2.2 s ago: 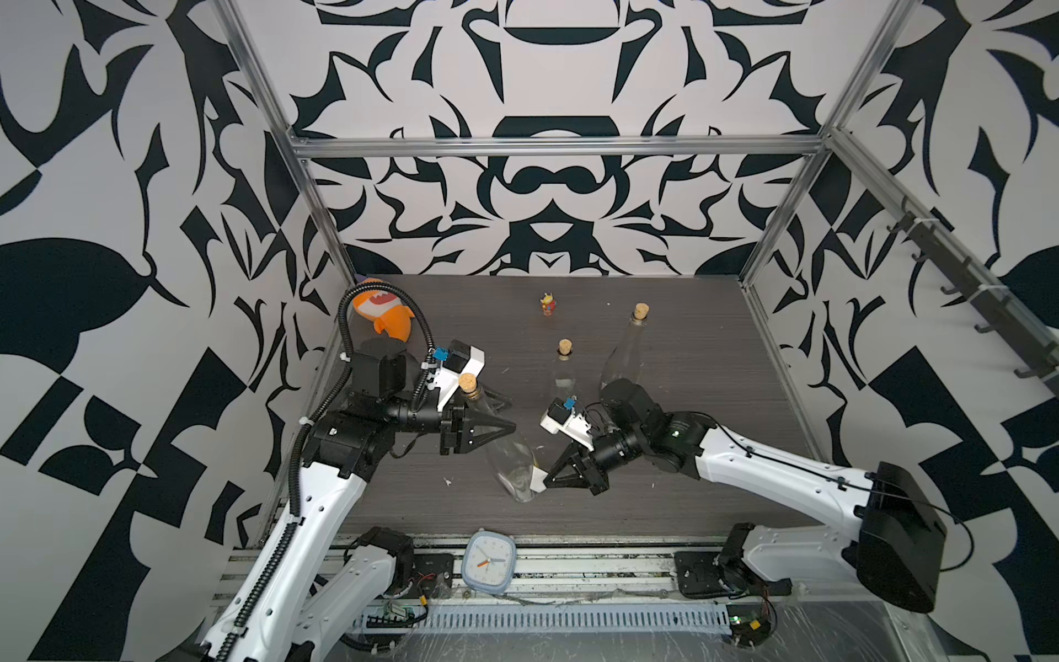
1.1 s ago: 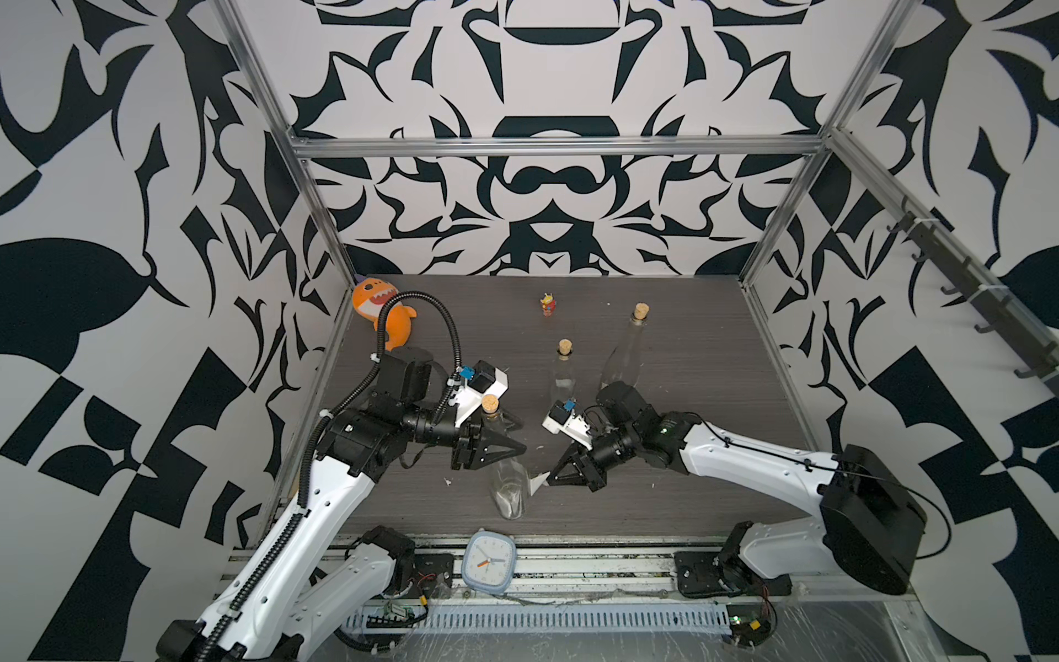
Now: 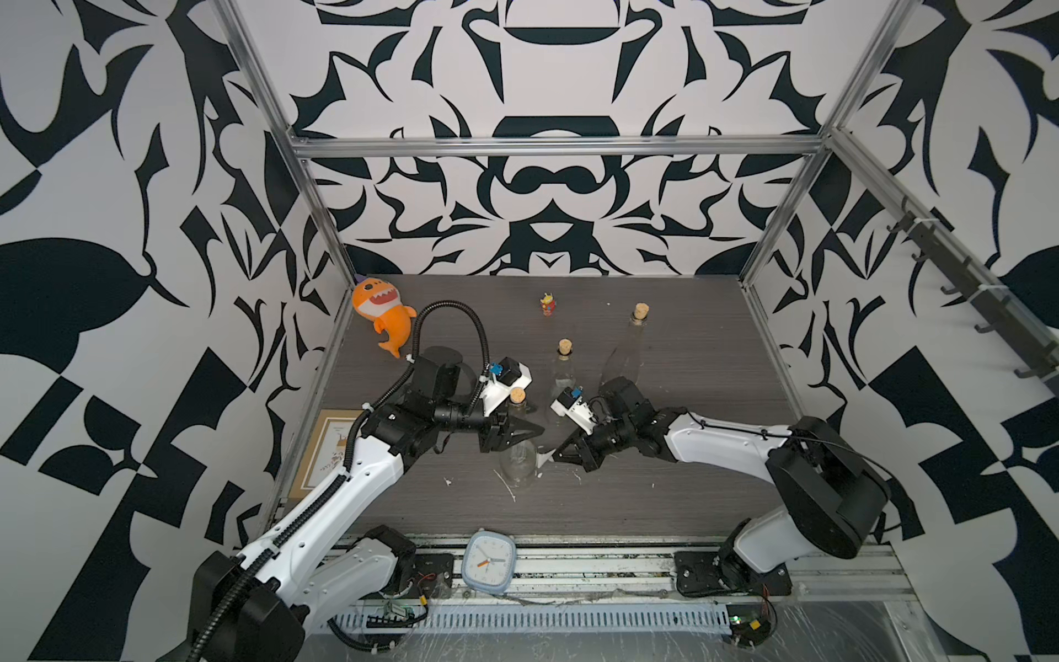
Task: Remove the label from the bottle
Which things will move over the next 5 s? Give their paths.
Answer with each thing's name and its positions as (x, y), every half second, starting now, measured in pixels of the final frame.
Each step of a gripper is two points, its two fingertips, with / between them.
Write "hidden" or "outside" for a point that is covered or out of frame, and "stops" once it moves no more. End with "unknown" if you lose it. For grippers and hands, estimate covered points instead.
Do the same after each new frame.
tall clear corked bottle: (518, 450) (520, 447) (520, 444) (504, 456) (487, 467) (492, 463) (496, 459) (509, 451) (528, 441) (541, 436) (548, 435)
white and yellow label: (539, 460) (541, 463) (538, 470) (520, 488) (504, 499) (507, 494) (510, 489) (522, 481) (541, 472) (559, 467) (570, 465)
left gripper: (544, 430)/(536, 410) (548, 434)/(538, 407) (543, 429)/(527, 410) (525, 435)/(505, 420) (506, 443)/(486, 431) (511, 429)/(494, 419) (516, 416)/(502, 407) (529, 409)/(517, 399) (547, 408)/(539, 393) stops
right gripper: (553, 460)/(553, 455) (553, 463)/(553, 458) (548, 474)/(548, 469) (527, 495)/(527, 490) (510, 506)/(510, 501) (514, 501)/(514, 496) (518, 497)/(518, 492) (532, 490)/(532, 485) (552, 482)/(552, 477) (571, 477)/(571, 472) (582, 475)/(582, 470)

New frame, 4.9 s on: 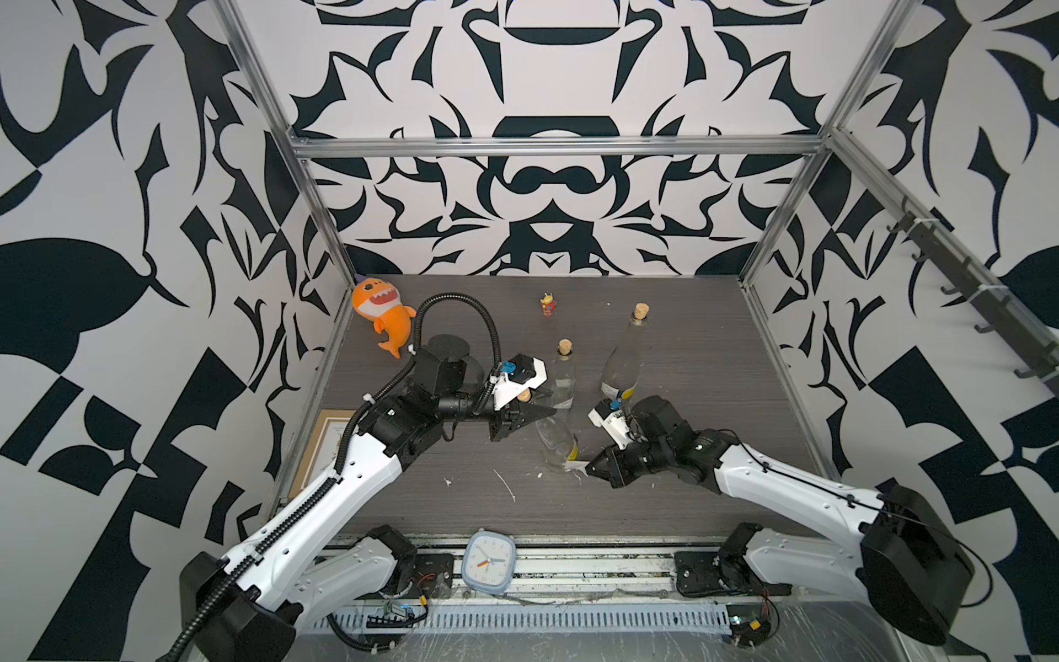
tall clear corked bottle: (551, 434) (537, 441) (533, 446) (531, 447) (531, 447) (532, 445) (533, 444) (533, 445) (530, 442) (522, 434) (517, 431)
white and yellow label: (574, 463) (555, 472) (545, 475) stops
left gripper: (556, 410)/(546, 397) (552, 412)/(543, 399) (555, 418)/(544, 405) (554, 430)/(534, 410) (553, 441)/(525, 426) (549, 434)/(514, 408) (546, 421)/(510, 391) (547, 406)/(519, 397) (545, 400)/(524, 396) (539, 392)/(521, 390) (535, 392)/(517, 389)
right gripper: (586, 473)/(586, 468) (568, 480)/(568, 475) (553, 484)/(553, 479) stops

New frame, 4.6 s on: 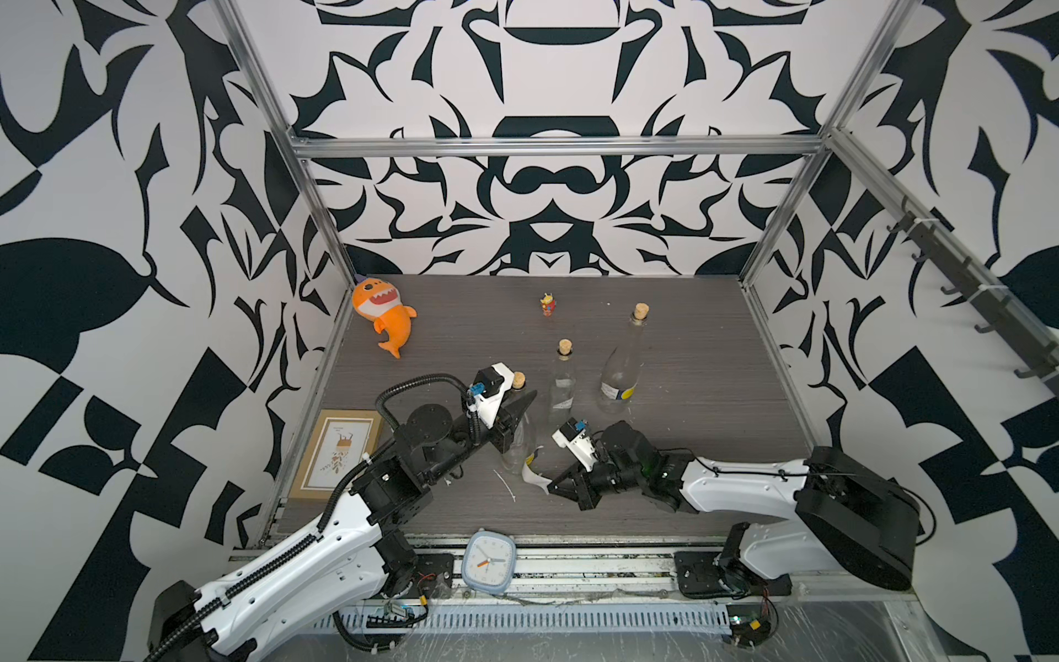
tall clear corked bottle: (520, 432) (516, 431) (515, 431) (514, 434) (505, 424) (484, 390) (475, 354) (478, 329) stops
white and yellow label: (534, 473) (537, 475) (539, 475) (550, 473) (573, 463) (599, 448) (619, 443) (619, 441) (620, 440) (622, 438) (628, 429)
left gripper: (538, 391)/(520, 389) (534, 392)/(516, 389) (532, 395)/(515, 391) (530, 396)/(513, 389) (517, 382)/(501, 377) (493, 342)/(478, 340) (481, 304)/(466, 302) (484, 281)/(469, 279) (493, 282)/(471, 277) (497, 278)/(468, 277) (475, 296)/(448, 293)
right gripper: (548, 492)/(548, 487) (552, 489)/(552, 484) (557, 487)/(557, 482) (564, 484)/(564, 479) (575, 478)/(575, 473) (599, 462)/(599, 457) (617, 456)/(617, 451) (617, 455)/(617, 450) (619, 455)/(619, 450) (620, 452)/(620, 448) (627, 444)/(627, 439)

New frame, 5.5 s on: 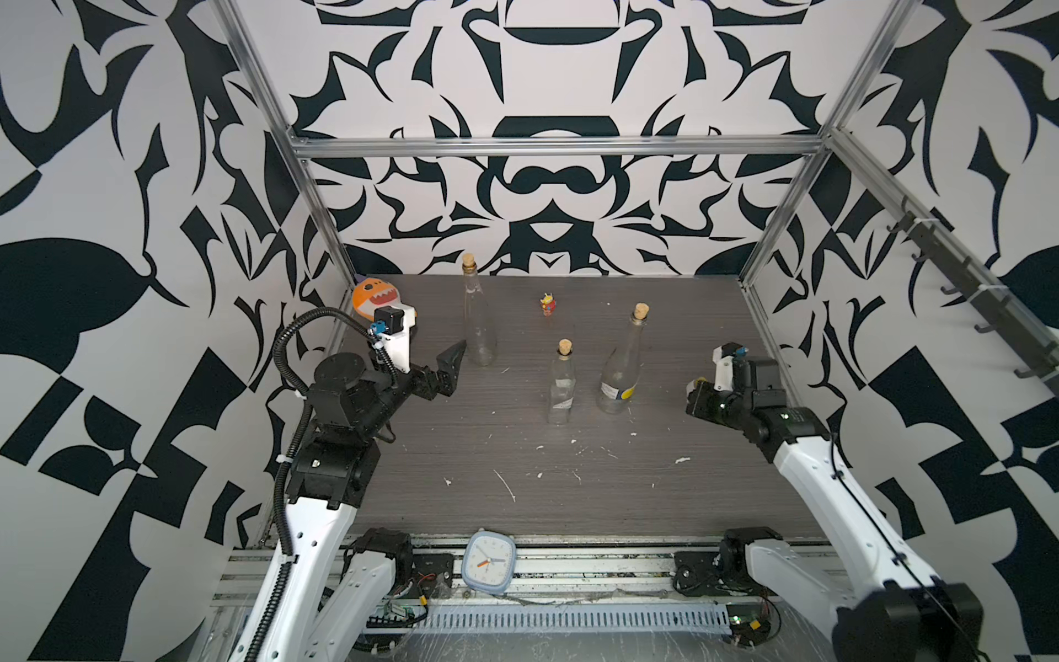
white and yellow label: (693, 389) hidden hidden hidden (676, 350) (681, 354) (675, 357) (671, 353) (672, 343) (673, 332) hidden
right gripper: (687, 407)/(688, 401) (676, 355)/(677, 349) (658, 343)/(659, 338) (663, 351)/(664, 346) (671, 353)/(672, 348) (670, 346)/(672, 341) (665, 346)/(666, 341) (660, 341)/(662, 336) (660, 332)/(662, 327) (660, 322)/(662, 317) (662, 341)/(663, 335)

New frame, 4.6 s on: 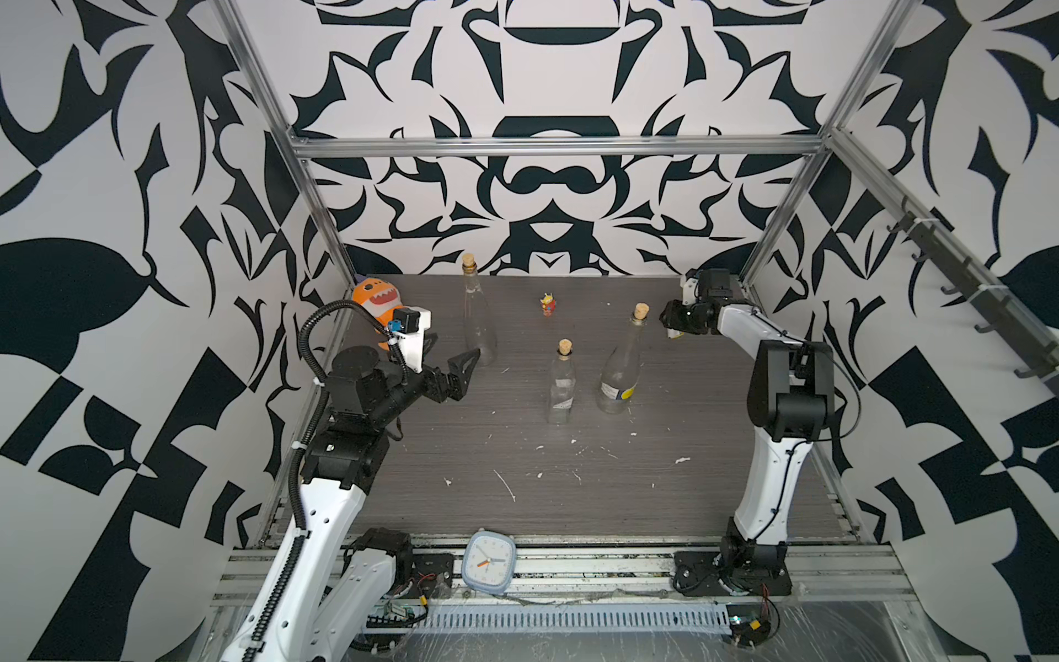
white and yellow label: (673, 331) hidden hidden hidden hidden (679, 366) stops
left gripper: (480, 349)/(439, 338) (481, 351)/(439, 338) (481, 352)/(440, 339) (483, 353)/(440, 339) (482, 353)/(440, 339) (483, 353)/(440, 339) (482, 353)/(440, 339) (482, 353)/(440, 339) (498, 361)/(462, 343) (518, 372)/(490, 348) (561, 376)/(533, 351)
right gripper: (660, 321)/(662, 316) (662, 344)/(663, 338) (665, 366)/(665, 360) (672, 379)/(672, 372) (670, 342)/(672, 335) (666, 354)/(664, 347) (673, 357)/(660, 349) (682, 348)/(670, 341) (684, 350)/(668, 329) (685, 356)/(664, 316) (698, 399)/(670, 354)

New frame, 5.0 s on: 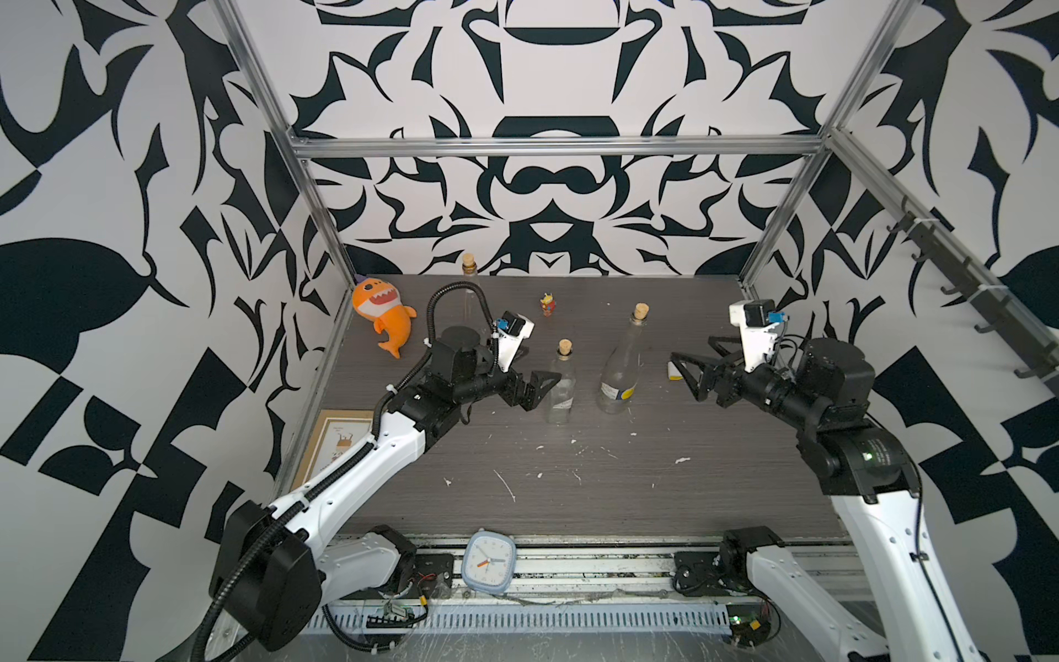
short clear corked bottle: (563, 384) (563, 384) (563, 384) (563, 384) (563, 384) (563, 384) (563, 384) (561, 382) (550, 367) (532, 364) (495, 389)
left gripper: (561, 376)/(533, 351) (576, 359)/(548, 339) (583, 367)/(555, 346) (585, 373)/(559, 352) (576, 377)/(556, 350) (576, 382)/(558, 354) (577, 387)/(561, 362) (576, 386)/(566, 366) (565, 368)/(554, 351) (547, 362)/(534, 348) (513, 380)/(493, 369)
right gripper: (698, 399)/(670, 354) (705, 442)/(668, 394) (701, 446)/(663, 399) (696, 450)/(658, 404) (691, 450)/(651, 406) (677, 452)/(636, 411) (660, 450)/(620, 414) (654, 452)/(614, 415) (634, 448)/(596, 413) (606, 449)/(570, 416) (559, 460)/(530, 427)

